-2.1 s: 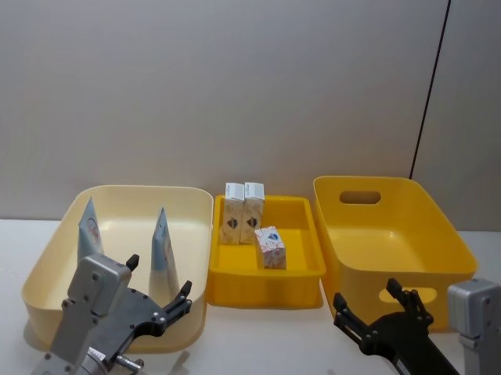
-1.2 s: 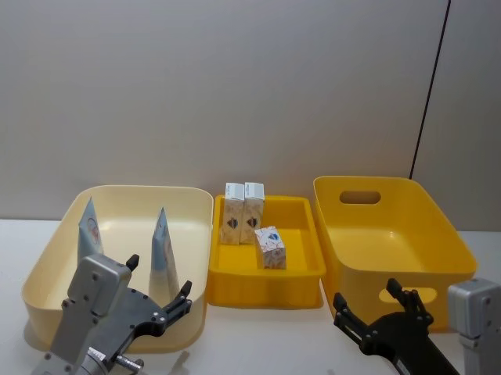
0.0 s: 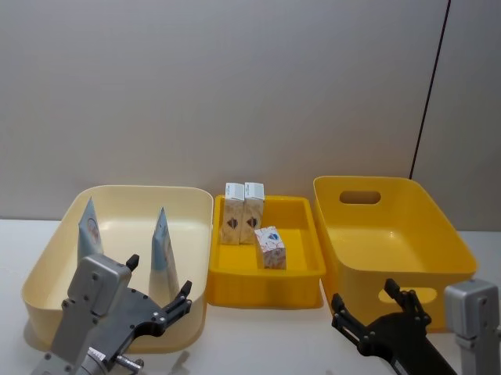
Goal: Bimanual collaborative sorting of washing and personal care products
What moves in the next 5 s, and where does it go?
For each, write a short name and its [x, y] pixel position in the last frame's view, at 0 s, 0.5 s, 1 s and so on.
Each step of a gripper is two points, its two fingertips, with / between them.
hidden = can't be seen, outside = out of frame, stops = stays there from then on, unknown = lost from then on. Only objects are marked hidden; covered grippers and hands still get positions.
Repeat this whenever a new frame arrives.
pink floral carton: [271, 255] [271, 255] [271, 255] [271, 255] [271, 255] [271, 255] [270, 255] [266, 251] [265, 242] [264, 233] [289, 213]
robot's right gripper: [335, 296]/[387, 280] [299, 301]/[350, 279] [278, 265]/[330, 252] [265, 233]/[315, 226] [247, 230]/[294, 220] [247, 233]/[293, 222] [239, 245]/[284, 235] [243, 246]/[272, 240] [247, 246]/[266, 242] [250, 224]/[269, 221] [268, 177]/[288, 174]

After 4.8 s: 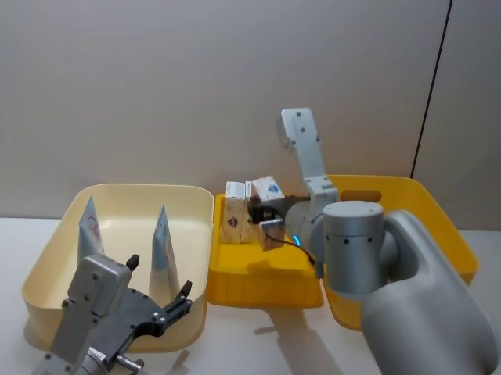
pink floral carton: [268, 213] [320, 213] [372, 213] [407, 262] [409, 284] stops
robot's left gripper: [136, 256]/[187, 282] [136, 256]/[187, 282] [136, 256]/[187, 282] [136, 256]/[187, 282] [136, 256]/[187, 282] [138, 254]/[188, 281] [142, 255]/[189, 284] [133, 249]/[178, 278] [132, 232]/[176, 260] [135, 221]/[179, 249] [143, 221]/[175, 241]
robot's right gripper: [255, 200]/[275, 196] [300, 156]/[321, 153] [372, 169]/[394, 168] [392, 191]/[431, 191] [395, 197]/[446, 198] [397, 199]/[449, 200] stops

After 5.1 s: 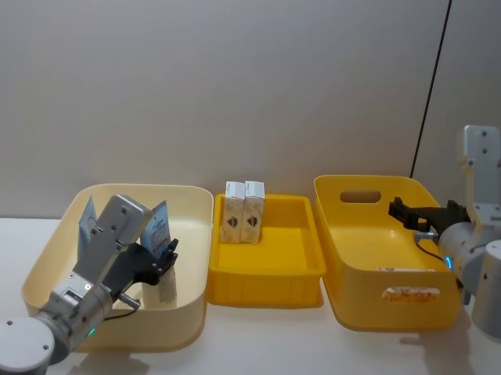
blue and white tube: [158, 256] [153, 253] [151, 253] [149, 251] [149, 234] [149, 196] [155, 175] [161, 167] [169, 165] [182, 155] [178, 160]
robot's left gripper: [144, 222]/[173, 240] [151, 226]/[165, 235] [153, 227]/[163, 234] [153, 226]/[163, 232] [153, 205]/[164, 211] [150, 156]/[161, 162] [157, 132]/[169, 139] [163, 131]/[175, 138] [171, 128]/[182, 135] [183, 117]/[195, 123] [180, 120]/[191, 126]
robot's right gripper: [398, 200]/[450, 201] [398, 200]/[450, 201] [398, 200]/[450, 201] [398, 200]/[450, 201] [398, 200]/[450, 201] [397, 201]/[448, 201] [373, 206]/[422, 201] [337, 219]/[383, 205] [308, 228]/[351, 207] [275, 224]/[316, 202] [232, 226]/[270, 200]

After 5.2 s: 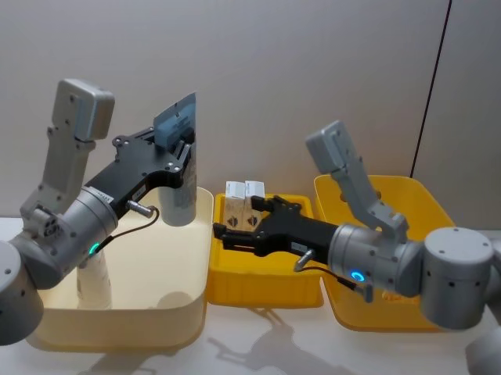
blue and white tube: [176, 162] [172, 168] [170, 172] [171, 173] [171, 173] [173, 171] [175, 167] stops
robot's left gripper: [176, 124]/[188, 129] [171, 130]/[183, 135] [169, 135]/[180, 140] [171, 137]/[183, 141] [171, 138]/[182, 143] [173, 133]/[184, 138] [177, 128]/[189, 134] stops
robot's right gripper: [214, 227]/[250, 199] [166, 224]/[200, 191] [164, 212]/[199, 178] [171, 211]/[207, 177] [169, 209]/[206, 177] [161, 210]/[198, 179] [151, 204]/[188, 175] [141, 202]/[179, 173] [142, 198]/[169, 177] stops

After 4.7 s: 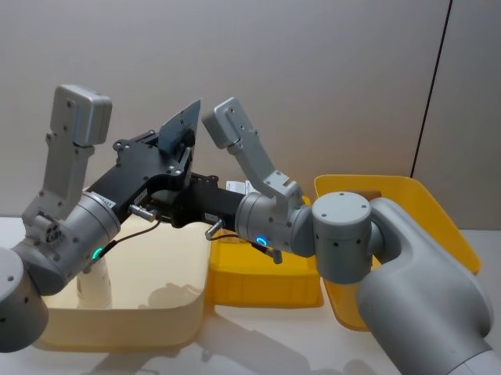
blue and white tube: [174, 164] [174, 164] [179, 161] [207, 148] [255, 130] [305, 120] [352, 114] [367, 124] [377, 131] [372, 146] [352, 178]
robot's left gripper: [177, 126]/[189, 131] [177, 126]/[190, 131] [168, 120]/[202, 135] [159, 117]/[210, 140] stops
robot's right gripper: [142, 197]/[167, 178] [142, 197]/[167, 178] [143, 197]/[168, 178] [175, 178]/[201, 162] [228, 157]/[255, 145] [285, 141]/[314, 131] [329, 144]/[357, 136] [350, 158]/[378, 151] [357, 163]/[385, 156] [360, 165]/[388, 158] [355, 166]/[396, 156]

